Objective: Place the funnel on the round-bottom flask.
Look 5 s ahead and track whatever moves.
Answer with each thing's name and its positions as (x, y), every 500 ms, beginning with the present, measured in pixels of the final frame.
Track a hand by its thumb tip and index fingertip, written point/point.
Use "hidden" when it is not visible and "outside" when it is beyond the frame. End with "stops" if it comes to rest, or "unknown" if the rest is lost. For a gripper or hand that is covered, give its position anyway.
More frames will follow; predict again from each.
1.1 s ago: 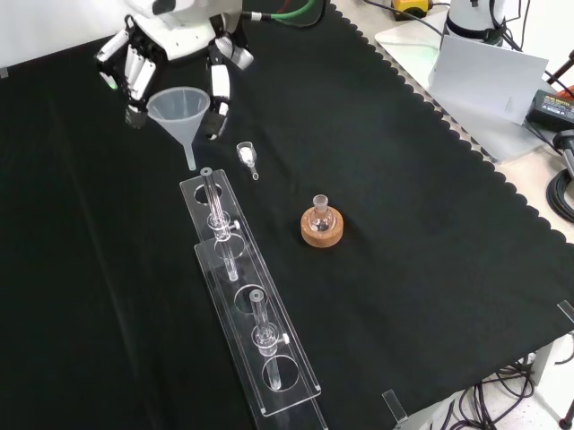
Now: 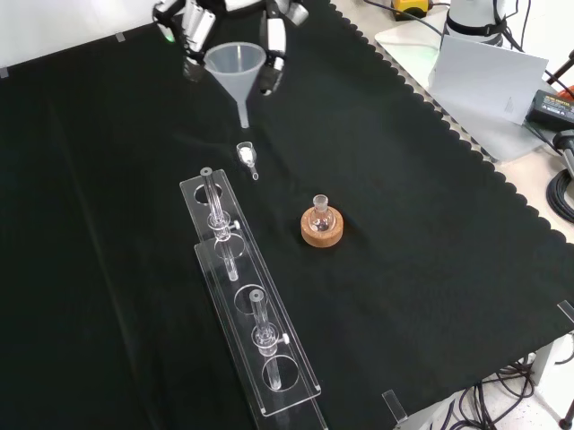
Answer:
translucent plastic funnel: (236, 73) (274, 89) (303, 102) (310, 120) (311, 135) (311, 149) (312, 154) (314, 157) (313, 157) (311, 159) (310, 162)
five-fingered robot hand: (266, 90)/(191, 76) (303, 105)/(233, 95) (330, 117)/(262, 107) (335, 135)/(271, 124) (335, 151)/(272, 142) (336, 163)/(274, 158) (338, 168)/(275, 164) (340, 171)/(278, 168) (338, 171)/(276, 168) (336, 173)/(275, 170) (335, 176)/(273, 173)

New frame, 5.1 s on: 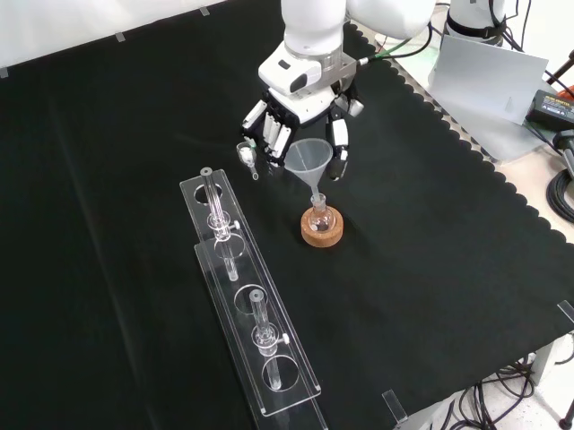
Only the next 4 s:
translucent plastic funnel: (309, 163) (307, 172) (317, 183) (322, 183) (319, 185) (327, 189) (330, 192) (334, 197) (333, 196)
glass round-bottom flask: (320, 214) (319, 214) (325, 224) (330, 226) (330, 228) (335, 231) (336, 233) stops
cork ring stand: (322, 228) (322, 228) (325, 236) (331, 239) (331, 239) (335, 244) (336, 245) stops
five-fingered robot hand: (335, 176)/(273, 174) (331, 186)/(271, 183) (343, 197)/(281, 195) (347, 196)/(286, 194) (345, 199)/(283, 196) (353, 204)/(291, 201) (356, 208)/(294, 205) (359, 213)/(298, 211) (362, 210)/(294, 212)

